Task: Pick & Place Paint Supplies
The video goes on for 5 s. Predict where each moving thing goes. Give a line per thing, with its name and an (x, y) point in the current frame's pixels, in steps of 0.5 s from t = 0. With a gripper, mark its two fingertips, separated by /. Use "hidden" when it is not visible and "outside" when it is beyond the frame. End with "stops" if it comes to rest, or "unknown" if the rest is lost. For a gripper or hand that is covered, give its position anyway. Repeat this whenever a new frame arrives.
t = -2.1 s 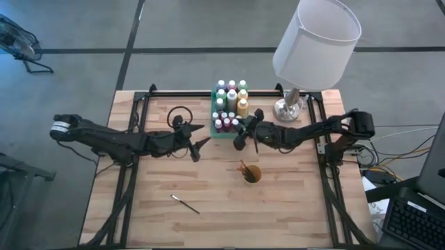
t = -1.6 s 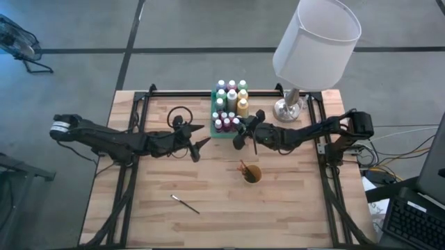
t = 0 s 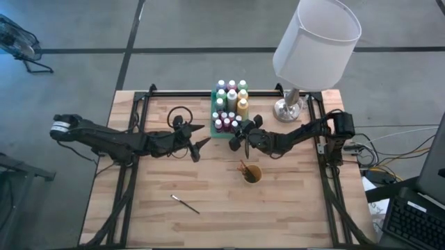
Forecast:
robot's right gripper: (231, 124)/(234, 121) (231, 125)/(235, 122) (232, 125)/(235, 122) (231, 126)/(236, 121) (229, 126)/(236, 119) (235, 131)/(240, 124) (260, 140)/(262, 135) (267, 154)/(267, 151) (268, 157)/(268, 156) stops

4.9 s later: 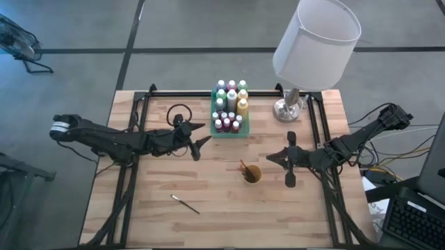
robot's left gripper: (205, 124)/(211, 135) (204, 124)/(211, 134) (198, 151)/(199, 164) (177, 170)/(177, 185) (174, 187)/(172, 201) (172, 191)/(170, 205) (171, 188)/(169, 201) (173, 191)/(171, 203) (171, 195)/(169, 204) (171, 196)/(170, 201) (173, 195)/(172, 200)

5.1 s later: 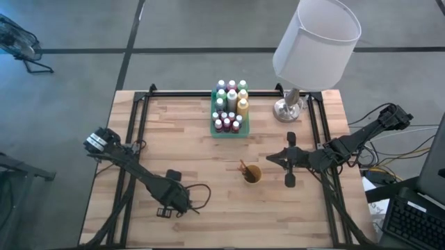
black paintbrush: (185, 204) (189, 201) (189, 200) (191, 204) (192, 202) (195, 202) (200, 202) (204, 202) (207, 203) (211, 206) (213, 208)
robot's left gripper: (174, 195)/(173, 199) (174, 197)/(173, 200) (173, 200)/(173, 200) (176, 203)/(176, 203) (177, 201)/(177, 201) (178, 201)/(178, 201) (180, 202)/(180, 202) (189, 202)/(189, 202) (190, 201)/(190, 201) (196, 210)/(196, 210) (199, 211)/(199, 211)
robot's right gripper: (266, 158)/(266, 158) (266, 158)/(266, 158) (266, 158)/(266, 158) (266, 158)/(266, 158) (265, 159)/(265, 159) (249, 188)/(249, 188) (230, 206)/(230, 206) (220, 207)/(220, 207) (217, 207)/(217, 204) (219, 209)/(218, 202) (220, 210)/(219, 203)

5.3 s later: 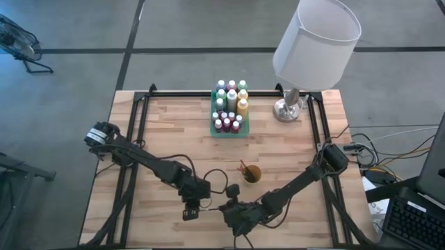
black paintbrush: (215, 209) (220, 204) (248, 202) (266, 192) (262, 203) (248, 197) (246, 194) (243, 190) (243, 190) (245, 190) (247, 185)
robot's left gripper: (199, 211)/(199, 211) (195, 211)/(195, 215) (200, 191)/(200, 199) (233, 182)/(233, 193) (235, 189)/(233, 201) (232, 191)/(230, 203) (232, 190)/(230, 203) (234, 192)/(232, 202) (235, 194)/(234, 196) (239, 193)/(238, 194) (246, 185)/(246, 186)
robot's right gripper: (219, 207)/(219, 207) (222, 205)/(222, 205) (253, 202)/(254, 202) (269, 193)/(269, 193) (264, 203)/(264, 203) (250, 194)/(250, 193) (248, 192)/(248, 192) (245, 187)/(245, 187) (245, 187)/(245, 187) (245, 186)/(246, 180) (244, 195)/(244, 181)

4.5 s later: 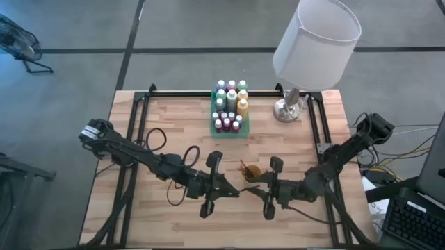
black paintbrush: (245, 190) (247, 185) (249, 182) (249, 181) (250, 178) (256, 172) (252, 166) (248, 169) stops
robot's left gripper: (239, 193)/(238, 194) (246, 185)/(246, 186) (248, 182)/(247, 182) (248, 181)/(248, 182) (241, 166)/(240, 177) (212, 156)/(212, 169) (201, 152)/(202, 164) stops
robot's right gripper: (245, 186)/(246, 180) (244, 195)/(244, 181) (241, 188)/(241, 177) (241, 181)/(241, 181) (243, 180)/(243, 179) (255, 170)/(255, 170) (253, 164)/(253, 164) (248, 168)/(248, 168) (248, 168)/(248, 168) (247, 171)/(248, 170) (249, 173)/(250, 165)

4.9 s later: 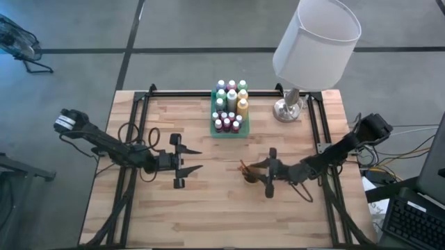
robot's left gripper: (202, 152)/(203, 164) (201, 153)/(202, 164) (192, 149)/(192, 149) (186, 146)/(186, 147) (185, 149)/(185, 150) (181, 152)/(181, 153) (177, 146)/(177, 147) stops
robot's right gripper: (248, 172)/(249, 166) (261, 169)/(261, 160) (272, 149)/(272, 149) (277, 149)/(277, 149) (277, 147)/(277, 147) (277, 147)/(277, 147) (282, 143)/(282, 143) stops

